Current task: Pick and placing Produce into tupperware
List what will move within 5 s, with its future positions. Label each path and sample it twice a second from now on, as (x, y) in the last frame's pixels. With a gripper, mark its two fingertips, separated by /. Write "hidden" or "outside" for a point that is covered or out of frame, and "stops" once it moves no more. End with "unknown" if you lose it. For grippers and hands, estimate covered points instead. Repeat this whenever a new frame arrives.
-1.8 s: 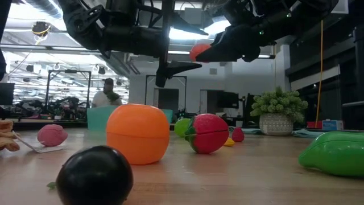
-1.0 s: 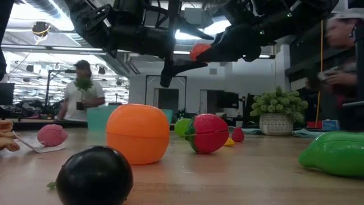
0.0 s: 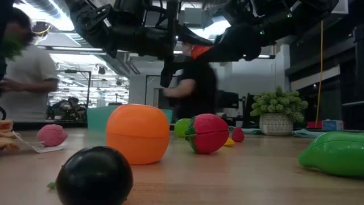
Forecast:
red-orange toy fruit: (201, 54) (197, 50) (194, 47) (183, 43) (151, 40) (137, 49) (135, 57) (129, 65) (127, 68) (127, 69) (127, 77)
robot's left gripper: (208, 59)/(211, 45) (207, 59)/(209, 46) (203, 60)/(204, 49) (189, 48)/(190, 41) (153, 46)/(154, 40) (142, 53)/(144, 49) (139, 63)/(141, 60) (132, 70)/(136, 68) (128, 74)/(133, 73) (127, 76)/(132, 75) (126, 79)/(131, 78)
robot's right gripper: (197, 59)/(195, 58) (197, 59)/(196, 58) (213, 59)/(213, 58) (223, 54)/(225, 58) (239, 41)/(235, 48) (242, 39)/(238, 51) (240, 48)/(239, 55) (240, 51)/(240, 53) (240, 51)/(240, 54) (241, 57)/(240, 59) (241, 59)/(241, 62)

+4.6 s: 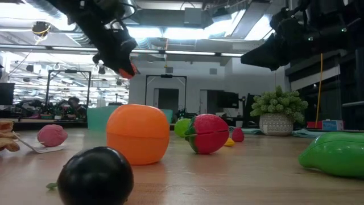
red-orange toy fruit: (127, 69) (127, 79) (130, 104) hidden hidden hidden hidden hidden hidden hidden hidden
robot's left gripper: (127, 75)/(132, 74) (126, 85)/(131, 84) (129, 105)/(134, 106) (130, 117)/(135, 118) (130, 118)/(137, 120) (133, 97)/(139, 98) (135, 50)/(140, 47) (130, 43)/(130, 38) (130, 39)/(127, 32) (134, 63)/(131, 57) (135, 72)/(133, 65)
robot's right gripper: (241, 58)/(241, 61) (241, 60)/(241, 62) (241, 60)/(241, 62) (241, 60)/(241, 62) (241, 61)/(241, 64) (241, 62)/(241, 63) (241, 60)/(241, 62) (245, 51)/(240, 55) (253, 37)/(242, 42) (269, 71)/(258, 77) (265, 113)/(255, 115)

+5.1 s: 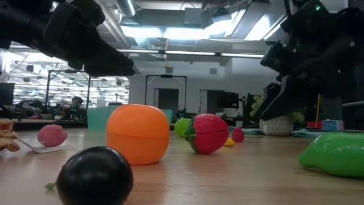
robot's left gripper: (135, 73)/(133, 66) (135, 83)/(133, 79) stops
robot's right gripper: (262, 118)/(253, 120) (253, 135)/(247, 134) (243, 144)/(240, 141) (236, 140)/(234, 138) (236, 141)/(234, 140) (233, 148)/(230, 145) (238, 152)/(234, 149) (240, 154)/(236, 151) (244, 155)/(239, 153) (249, 153)/(244, 151) (246, 151)/(242, 149)

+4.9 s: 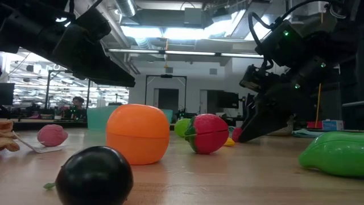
small red toy strawberry: (238, 135) (238, 135) (238, 135) (238, 135) (238, 135) (237, 133) (226, 87) (218, 79) (208, 75) (195, 74) (182, 73)
robot's left gripper: (135, 85)/(133, 82) (135, 85)/(133, 82) (135, 85)/(133, 82) (135, 85)/(133, 82) (135, 85)/(133, 82) (135, 85)/(133, 82) (141, 75)/(144, 70) (148, 63)/(151, 46) (155, 70)/(158, 51) (172, 66)/(174, 46) (176, 68)/(177, 48)
robot's right gripper: (247, 152)/(243, 150) (243, 149)/(241, 148) (240, 146)/(239, 146) (238, 143)/(236, 143) (237, 142)/(235, 142) (234, 138)/(232, 138) (220, 87)/(219, 89) (217, 77)/(216, 77) (191, 82)/(190, 81) (171, 72)/(171, 71) (172, 75)/(171, 74)

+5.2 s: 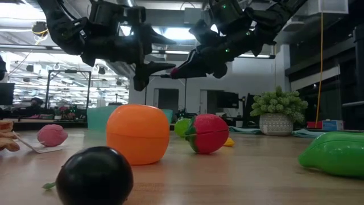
robot's left gripper: (175, 65)/(175, 44) (174, 70)/(175, 51) (172, 77)/(174, 61) (172, 77)/(175, 61) (173, 76)/(176, 61) (183, 76)/(186, 60) (183, 76)/(186, 60) (182, 76)/(185, 62) (182, 75)/(184, 66) (181, 74)/(182, 67) (177, 76)/(178, 69)
robot's right gripper: (172, 76)/(172, 75) (174, 75)/(173, 74) (172, 70)/(171, 69) (170, 67)/(170, 67) (170, 66)/(169, 66) (170, 68)/(170, 67) (172, 73)/(172, 72) (172, 73)/(172, 71) (171, 71)/(172, 70) stops

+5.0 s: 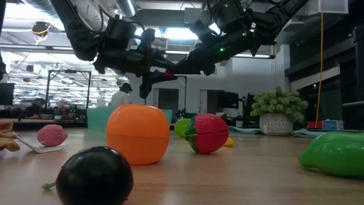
small red toy strawberry: (171, 72) (164, 76) (162, 76) (151, 66) (133, 69) (129, 71) hidden hidden hidden hidden hidden
robot's left gripper: (177, 76)/(178, 69) (172, 79)/(173, 73) (169, 78)/(170, 72) (159, 65)/(160, 60) (140, 70)/(141, 66) (133, 74)/(135, 71) (124, 91)/(127, 90) (124, 95)/(126, 95) (122, 96)/(124, 96) (120, 113)/(123, 114) (122, 121)/(124, 121)
robot's right gripper: (171, 71)/(173, 69) (180, 61)/(182, 62) (193, 70)/(195, 72) (213, 62)/(214, 68) (226, 60)/(225, 67) (226, 60)/(225, 67) (227, 63)/(226, 69) stops

